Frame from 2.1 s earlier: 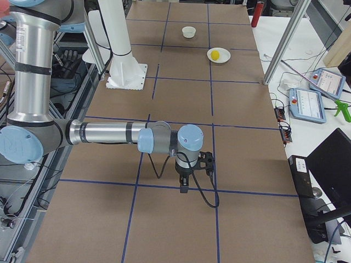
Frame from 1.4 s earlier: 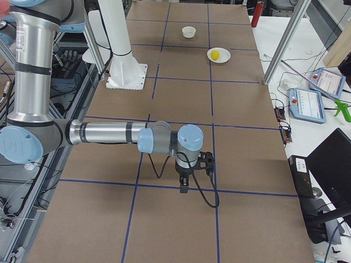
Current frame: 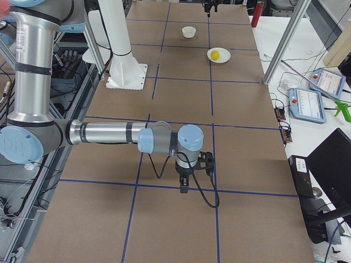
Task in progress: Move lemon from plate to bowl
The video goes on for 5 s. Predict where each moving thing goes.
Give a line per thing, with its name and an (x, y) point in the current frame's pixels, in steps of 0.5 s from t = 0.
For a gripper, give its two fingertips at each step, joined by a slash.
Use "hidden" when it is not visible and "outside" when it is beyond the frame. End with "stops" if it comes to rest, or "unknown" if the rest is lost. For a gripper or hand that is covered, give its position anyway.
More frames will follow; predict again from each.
yellow lemon: (215, 55) (215, 55) (215, 55) (215, 55) (215, 55) (216, 54) (217, 49) (217, 40) (218, 30) (210, 24) (199, 18)
robot's left gripper: (215, 15)/(209, 19) (216, 32)/(208, 35) (217, 44)/(208, 47) (219, 50)/(210, 53) (218, 54)/(209, 57) (217, 56)/(210, 58) (221, 49)/(214, 52) (223, 35)/(219, 39) (217, 29)/(216, 33) (208, 24)/(209, 28) (196, 19)/(198, 23)

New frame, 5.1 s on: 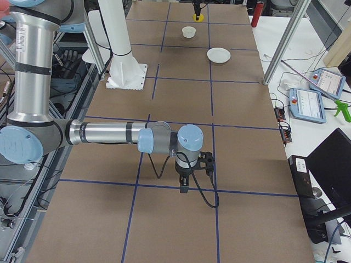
yellow lemon: (198, 18) (194, 18) (192, 22) (190, 26) (188, 29) stops
robot's left gripper: (195, 19)/(196, 22) (192, 19)/(193, 22) (189, 26)/(191, 29) (188, 28)/(189, 32) (187, 29)/(188, 33) (187, 28)/(189, 32) (190, 22)/(191, 27) (196, 7)/(194, 13) outside stops

